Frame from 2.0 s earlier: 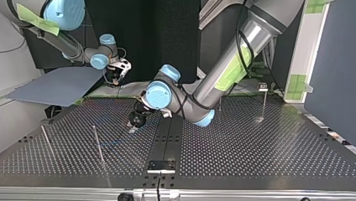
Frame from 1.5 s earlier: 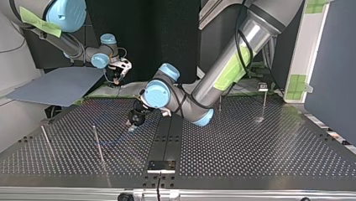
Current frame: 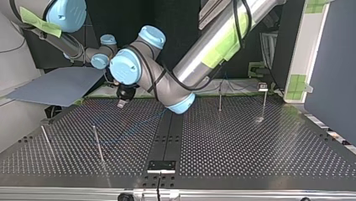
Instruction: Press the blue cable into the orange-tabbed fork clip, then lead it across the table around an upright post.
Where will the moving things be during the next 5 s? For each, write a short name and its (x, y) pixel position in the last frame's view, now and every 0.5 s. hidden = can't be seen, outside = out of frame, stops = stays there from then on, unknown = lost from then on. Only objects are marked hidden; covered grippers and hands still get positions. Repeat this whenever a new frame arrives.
robot's left gripper: (122, 102) (117, 110) (115, 111) (120, 113) (128, 114) (128, 114) (131, 110) (132, 101) (134, 105) (147, 112) (152, 112)

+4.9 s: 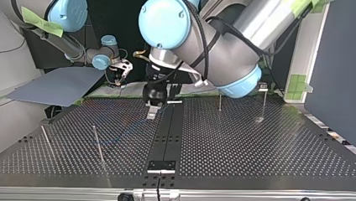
robot's left gripper: (151, 112) (156, 110) (157, 102) (167, 98) (174, 91) (179, 82) (184, 73) (192, 60) (194, 58) (198, 66) (204, 67)

